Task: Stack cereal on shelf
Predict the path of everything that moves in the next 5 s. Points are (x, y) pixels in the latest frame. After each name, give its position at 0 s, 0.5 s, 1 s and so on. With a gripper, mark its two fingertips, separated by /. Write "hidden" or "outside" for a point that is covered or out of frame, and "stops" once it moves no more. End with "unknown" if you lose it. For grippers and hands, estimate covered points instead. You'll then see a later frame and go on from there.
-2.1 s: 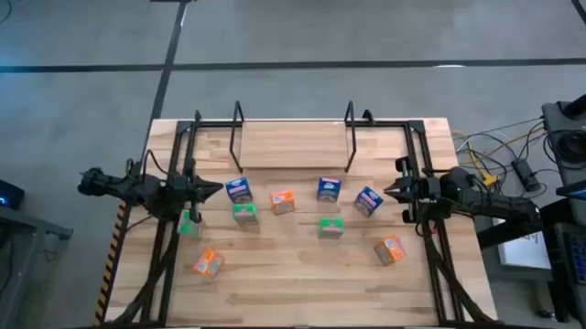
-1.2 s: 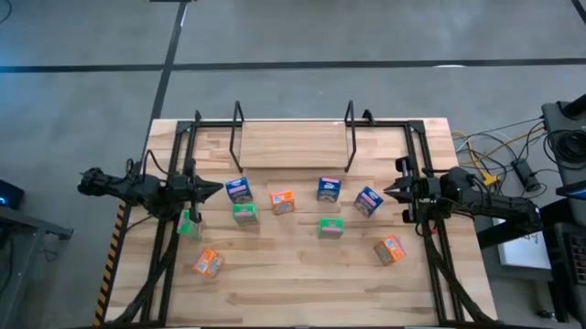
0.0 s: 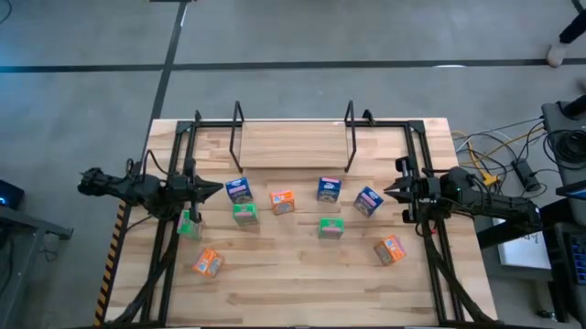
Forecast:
robot's left gripper: (224, 186)/(224, 186) (224, 186)/(224, 186) (224, 186)/(224, 186) (224, 186)/(224, 186) (224, 186)/(224, 186) (224, 186)/(224, 186) (214, 174)/(214, 174) (200, 164)/(200, 164) (209, 170)/(209, 170) (228, 179)/(228, 179) (234, 180)/(234, 180)
robot's right gripper: (375, 193)/(375, 193) (375, 193)/(375, 193) (375, 193)/(375, 193) (375, 194)/(375, 194) (375, 194)/(375, 194) (370, 177)/(370, 177) (354, 167)/(354, 167) (332, 165)/(332, 165) (314, 162)/(314, 162) (301, 161)/(301, 161) (296, 164)/(296, 164)

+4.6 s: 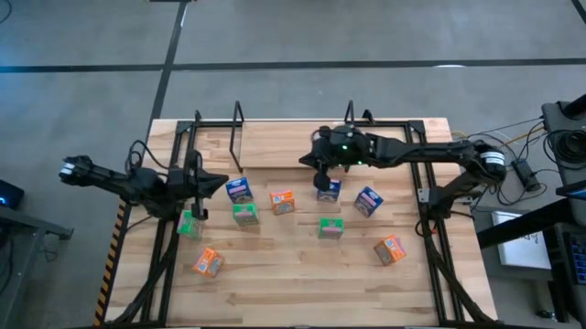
orange cereal box: (282, 202) (282, 202) (282, 202) (282, 202) (282, 202) (282, 202) (282, 202) (282, 202) (282, 202) (280, 196) (277, 161)
robot's right gripper: (298, 161)/(298, 161) (296, 166)/(296, 166) (292, 180)/(291, 177) (282, 205)/(281, 203) (282, 207)/(282, 205) (284, 206)/(281, 191) (282, 201)/(281, 184) (281, 205)/(279, 190) (281, 204)/(280, 193) (280, 202)/(279, 193) (275, 158)/(276, 149)

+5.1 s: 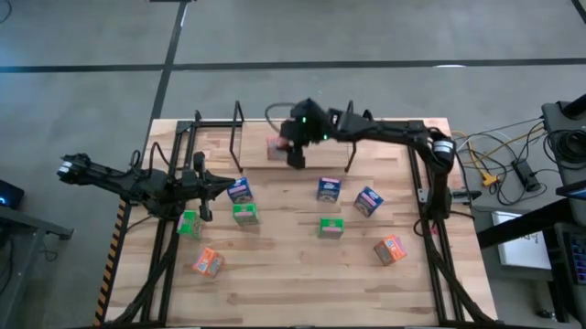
orange cereal box: (277, 148) (284, 139) (284, 138) (284, 138) (284, 138) (283, 137) (281, 137) (276, 134) (275, 134) (273, 134) (266, 133)
robot's right gripper: (277, 147)/(278, 138) (283, 137)/(284, 128) (283, 140)/(285, 127) (282, 136)/(285, 124) (283, 135)/(286, 124) (299, 138)/(300, 134) (291, 134)/(291, 134) (285, 126)/(285, 126) (287, 124)/(287, 124) (284, 130)/(284, 130) (279, 126)/(279, 126)

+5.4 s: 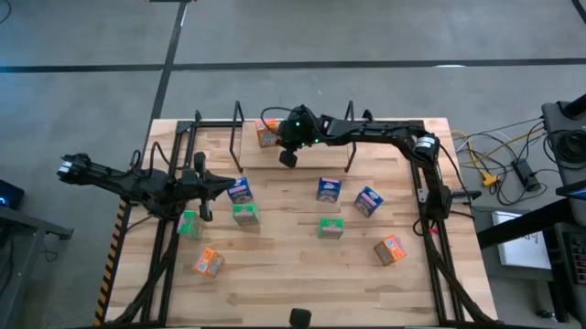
robot's right gripper: (275, 143)/(275, 143) (264, 139)/(264, 139) (263, 134)/(263, 134) (265, 133)/(265, 133) (281, 133)/(281, 133) (279, 126)/(279, 126) (273, 123)/(273, 123) (284, 128)/(284, 128) (294, 132)/(294, 132) (282, 136)/(282, 136) (268, 133)/(268, 133)

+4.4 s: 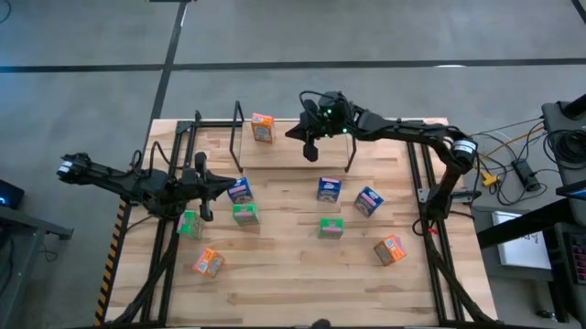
robot's right gripper: (285, 135)/(285, 135) (271, 134)/(271, 134) (265, 127)/(265, 127) (263, 126)/(263, 126) (270, 133)/(270, 133) (282, 122)/(282, 122) (275, 119)/(275, 119) (268, 124)/(268, 124) (269, 130)/(269, 130) (262, 127)/(262, 127) (263, 123)/(263, 123)

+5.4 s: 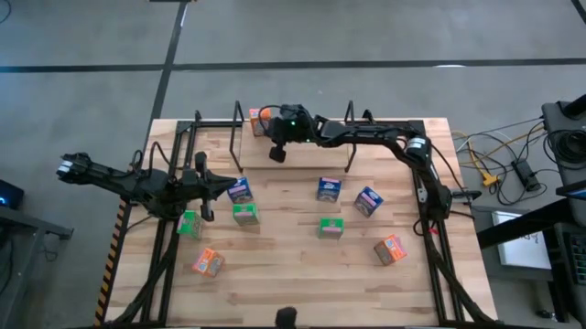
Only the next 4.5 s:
robot's left gripper: (238, 181)/(238, 181) (243, 181)/(243, 181) (258, 173)/(258, 173) (271, 163)/(271, 163) (266, 144)/(266, 144) (261, 133)/(261, 133) stops
robot's right gripper: (263, 134)/(263, 134) (269, 155)/(269, 155) (290, 170)/(290, 170) (311, 165)/(311, 165) (326, 163)/(326, 163) stops

